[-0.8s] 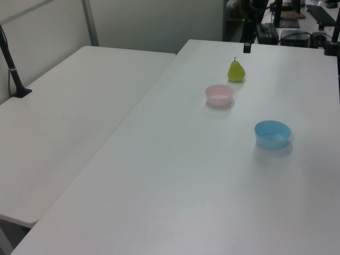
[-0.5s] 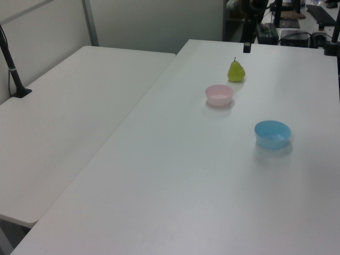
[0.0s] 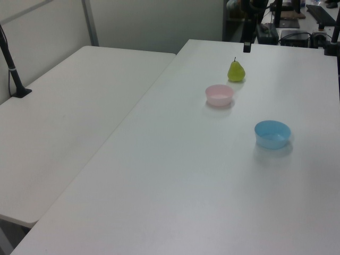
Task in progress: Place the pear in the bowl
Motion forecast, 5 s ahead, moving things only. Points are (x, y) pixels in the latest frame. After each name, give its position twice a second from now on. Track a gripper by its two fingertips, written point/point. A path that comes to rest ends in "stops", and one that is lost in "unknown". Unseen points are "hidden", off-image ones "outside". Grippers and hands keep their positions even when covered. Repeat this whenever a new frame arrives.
green pear: (236, 72) (236, 72) (236, 72) (236, 72) (236, 72) (236, 72) (236, 71) (238, 62) (230, 51) (221, 51) (220, 62)
gripper: (250, 42)/(247, 52) (252, 35)/(254, 45) (254, 28)/(254, 37) (247, 44)/(243, 54) (241, 58)/(237, 68) (239, 65)/(235, 75) (237, 70)/(234, 77) (239, 60)/(236, 67) (233, 45)/(231, 51) (222, 48)/(218, 54) (222, 60)/(218, 67)

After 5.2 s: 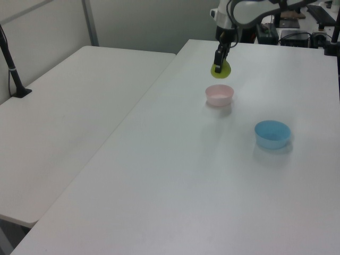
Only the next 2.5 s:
green pear: (221, 68) (221, 80) (223, 89) stops
gripper: (222, 66)/(218, 73) (222, 78)/(219, 85) (223, 86)/(219, 93) (224, 86)/(219, 95) (225, 71)/(220, 81) (247, 40)/(242, 49)

